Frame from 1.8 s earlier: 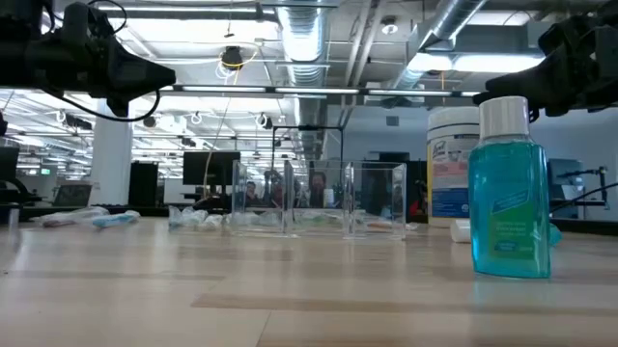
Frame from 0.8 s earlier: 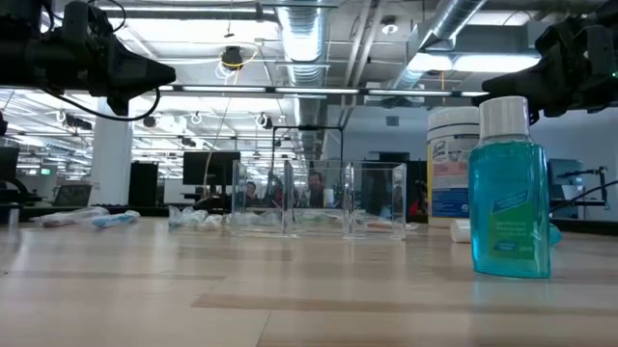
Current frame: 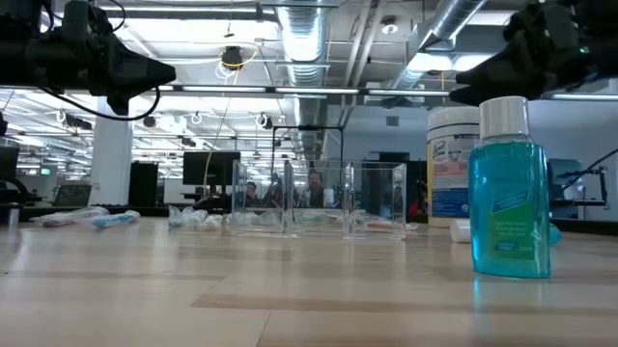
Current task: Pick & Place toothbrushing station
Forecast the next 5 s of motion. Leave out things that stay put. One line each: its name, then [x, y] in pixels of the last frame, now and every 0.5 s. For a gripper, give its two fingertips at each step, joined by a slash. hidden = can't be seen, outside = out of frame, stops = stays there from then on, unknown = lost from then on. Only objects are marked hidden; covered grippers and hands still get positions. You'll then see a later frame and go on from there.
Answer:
robot's right gripper: [452, 83]/[447, 98] [404, 81]/[404, 95] [374, 102]/[381, 113] [363, 140]/[373, 146] [362, 166]/[373, 169] [368, 185]/[381, 185] [367, 203]/[380, 202] [364, 205]/[377, 204] [360, 212]/[373, 212] stops

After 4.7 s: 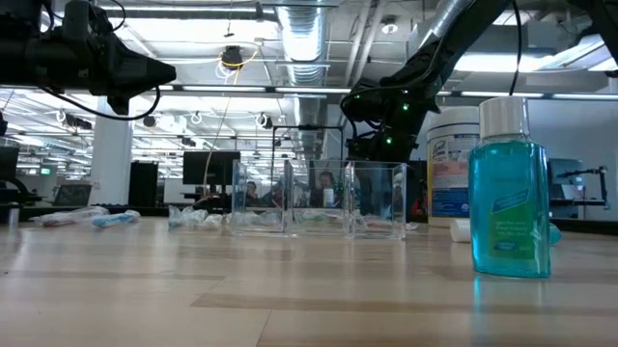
orange toothbrush in plastic wrapper: [374, 222] [374, 222] [374, 222] [374, 222] [378, 221] [371, 211] [348, 169] [323, 130] [299, 91] [288, 71] [282, 60]
robot's left gripper: [176, 77]/[176, 74] [176, 77]/[176, 73] [176, 77]/[176, 74] [176, 77]/[176, 74] [176, 78]/[176, 74] [177, 78]/[176, 75] [177, 71]/[176, 67] [177, 66]/[176, 63] [181, 56]/[180, 52] [198, 53]/[198, 49] [233, 46]/[232, 37]
robot's right gripper: [361, 213]/[373, 212] [361, 213]/[373, 213] [363, 214]/[375, 215] [366, 225]/[375, 225] [368, 220]/[369, 220] [362, 213]/[362, 213] [339, 163]/[339, 163] [317, 118]/[317, 118] [296, 86]/[296, 86] [285, 62]/[286, 62] [283, 55]/[283, 55]

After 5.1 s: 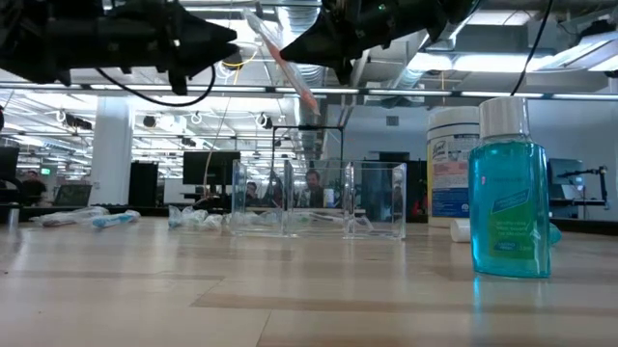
orange toothbrush in plastic wrapper: [282, 60] [281, 58] [281, 57] [281, 60] [280, 66] [279, 74] [278, 81] [277, 84] [254, 103] [252, 114] [256, 146]
robot's left gripper: [238, 47]/[238, 36] [257, 45]/[259, 27] [267, 40]/[270, 23] [268, 34]/[269, 27] [269, 30]/[269, 30] [269, 33]/[269, 33] [271, 47]/[271, 46] [271, 47]/[271, 46] [256, 68]/[256, 67] [257, 77]/[257, 76] [264, 112]/[264, 112]
robot's right gripper: [283, 55]/[283, 55] [282, 51]/[282, 51] [282, 51]/[282, 51] [282, 52]/[282, 52] [282, 56]/[282, 56] [287, 69]/[287, 69] [317, 68]/[317, 68] [335, 84]/[335, 84] stops

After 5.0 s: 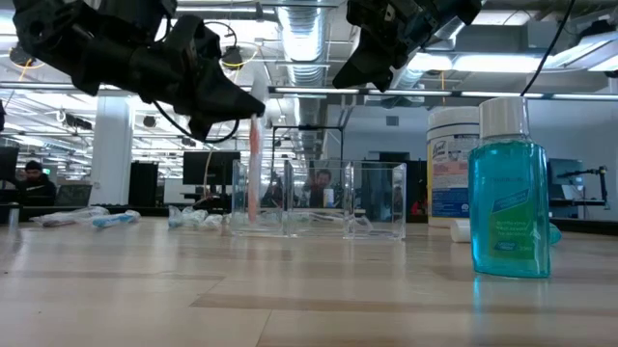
orange toothbrush in plastic wrapper: [256, 146] [259, 150] [258, 154] [256, 156] [255, 156] [254, 158] [252, 164] stops
robot's left gripper: [264, 112]/[264, 112] [267, 117]/[268, 113] [268, 118]/[270, 103] [271, 108]/[273, 85] [278, 90]/[280, 66] [272, 75]/[278, 55] [258, 73]/[268, 54] [227, 93]/[243, 80] [206, 131]/[223, 124] [199, 162]/[215, 155] [187, 191]/[205, 186]

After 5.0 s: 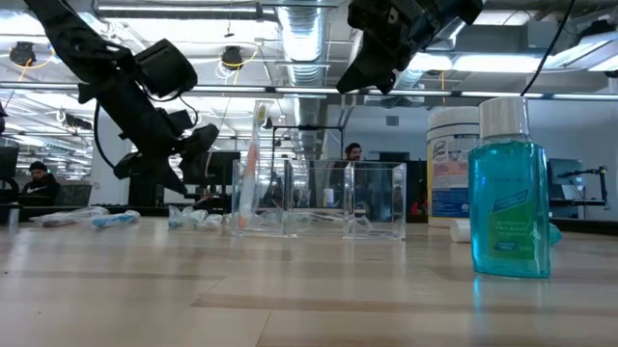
blue toothbrush in plastic wrapper: [177, 217] [177, 217] [177, 217] [178, 218] [177, 215] [184, 199] [189, 162] [202, 108] [217, 60] [233, 32] [250, 25]
robot's left gripper: [187, 191]/[205, 186] [180, 198]/[198, 194] [174, 210]/[193, 208] [176, 214]/[192, 212] [184, 213]/[187, 212] [194, 196]/[194, 196] [210, 137]/[210, 137] [223, 80]/[223, 80] [231, 24]/[231, 24] outside outside
robot's right gripper: [339, 89]/[339, 89] [339, 89]/[339, 89] [339, 89]/[339, 89] [339, 91]/[339, 91] [339, 92]/[339, 92] [339, 92]/[339, 92] [339, 92]/[339, 92] [328, 79]/[328, 79] [314, 56]/[314, 56] [303, 20]/[303, 20] [301, 14]/[301, 14]

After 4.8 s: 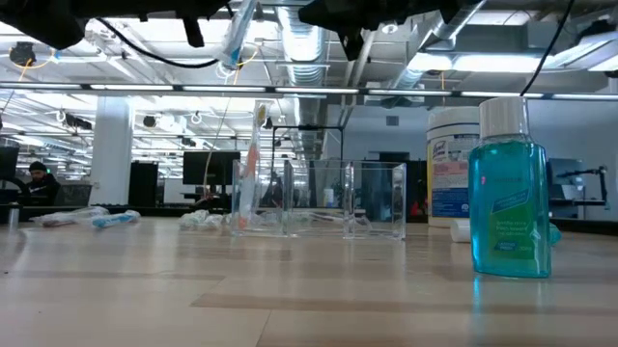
blue toothbrush in plastic wrapper: [240, 27] [265, 21] [279, 14] [278, 14] [277, 16] [275, 39] [282, 42] [290, 48] [308, 57] [330, 73] [356, 83]
robot's right gripper: [301, 15]/[301, 15] outside outside outside outside [267, 5]/[266, 16] [268, 9]/[268, 11] [271, 22]/[271, 23] [290, 28]/[290, 29] [308, 64]/[308, 65] [334, 75]/[334, 76]

